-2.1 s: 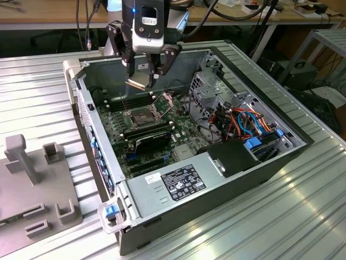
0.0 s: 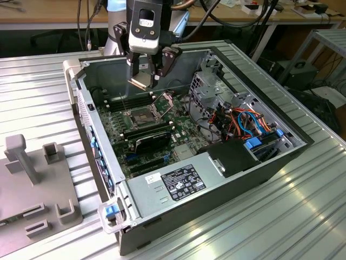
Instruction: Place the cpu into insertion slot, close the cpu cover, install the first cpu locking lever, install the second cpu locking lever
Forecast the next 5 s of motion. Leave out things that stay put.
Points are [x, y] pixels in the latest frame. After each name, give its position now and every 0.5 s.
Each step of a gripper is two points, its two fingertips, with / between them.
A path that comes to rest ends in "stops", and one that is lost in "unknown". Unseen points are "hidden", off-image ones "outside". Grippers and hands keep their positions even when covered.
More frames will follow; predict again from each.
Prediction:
square silver CPU chip: [141, 81] [141, 82] [141, 83] [142, 84] [142, 84] [142, 84] [142, 86] [143, 87] [145, 88] stops
gripper: [153, 86]/[137, 77] [153, 88]/[137, 78] [152, 89]/[138, 79] [152, 91]/[139, 80] [152, 92]/[139, 80] [152, 92]/[139, 80] [151, 93]/[140, 81] [152, 95]/[143, 83] [154, 96]/[145, 84] stops

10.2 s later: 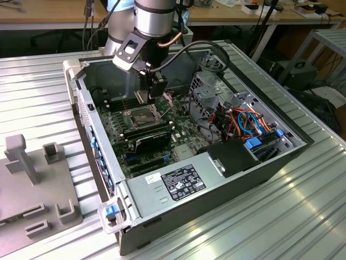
square silver CPU chip: [145, 96] [145, 97] [145, 97] [145, 99] [144, 100] [144, 100] [144, 100] [144, 100] [143, 103] [142, 106] [142, 106]
gripper: [151, 103]/[144, 91] [151, 103]/[144, 92] [151, 104]/[144, 92] [150, 105]/[144, 93] [150, 106]/[144, 95] [150, 106]/[144, 95] [150, 106]/[144, 95] [150, 106]/[143, 95] [148, 107]/[143, 96] [147, 111]/[142, 100] [147, 111]/[142, 100]

